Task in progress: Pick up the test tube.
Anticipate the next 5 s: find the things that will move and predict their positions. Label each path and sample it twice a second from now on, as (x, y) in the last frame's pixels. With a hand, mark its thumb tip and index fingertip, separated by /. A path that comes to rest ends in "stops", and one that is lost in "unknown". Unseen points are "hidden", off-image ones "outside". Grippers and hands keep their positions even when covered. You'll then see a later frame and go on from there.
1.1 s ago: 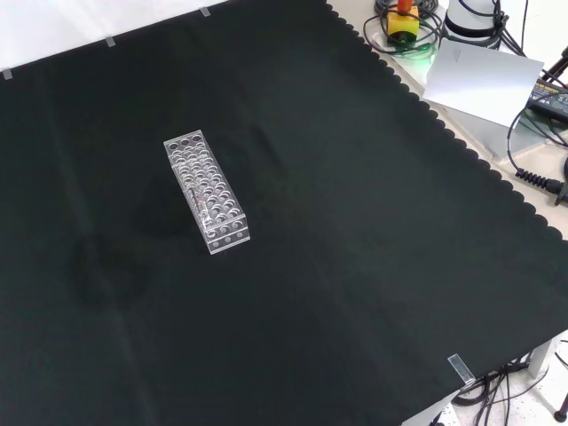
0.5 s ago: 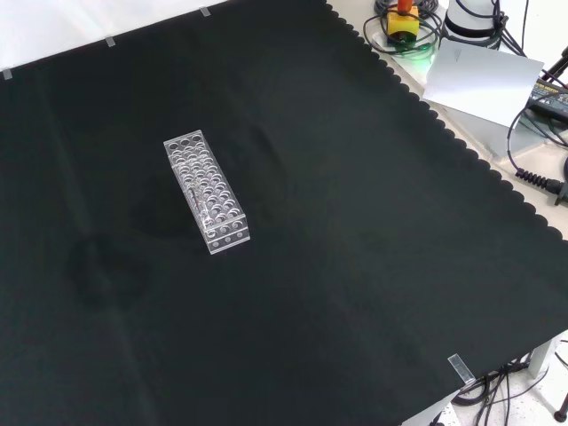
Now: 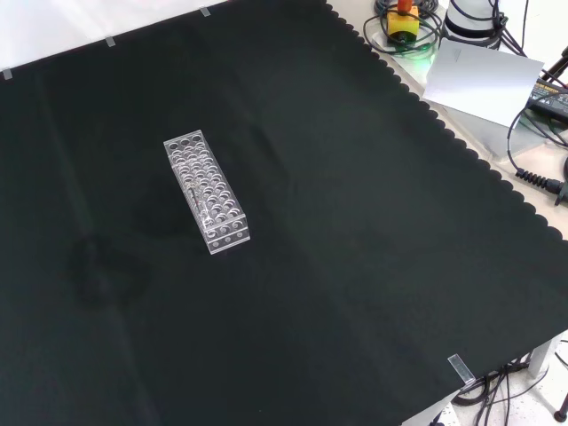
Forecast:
white and black robot hand: outside outside (257, 26)/(177, 6) (247, 56)/(177, 35) (239, 92)/(176, 75) (232, 130)/(174, 122) (227, 160)/(175, 159) (226, 175)/(178, 176) (224, 179)/(181, 179) (223, 183)/(187, 180) (221, 185)/(186, 182)

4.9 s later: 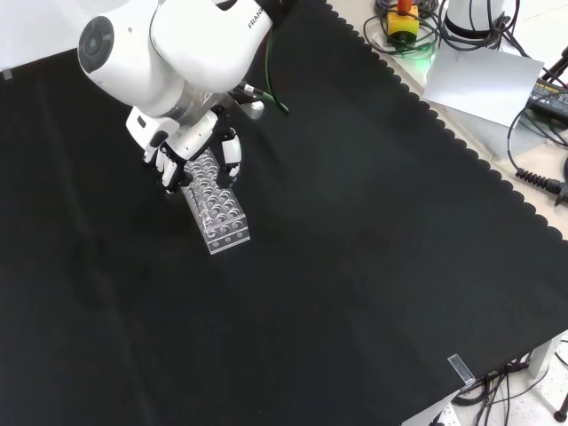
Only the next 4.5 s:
clear glass test tube: (201, 209) (201, 209) (204, 209) (202, 209) (206, 207) (197, 207) (208, 203) (198, 187) (185, 159) (176, 139)
white and black robot hand: (222, 185)/(186, 181) (219, 189)/(186, 185) (222, 193)/(193, 185) (214, 193)/(192, 181) (213, 194)/(193, 194) (201, 191)/(177, 188) (215, 189)/(195, 191) (200, 172)/(180, 171) (190, 144)/(170, 139) (180, 122)/(159, 121)

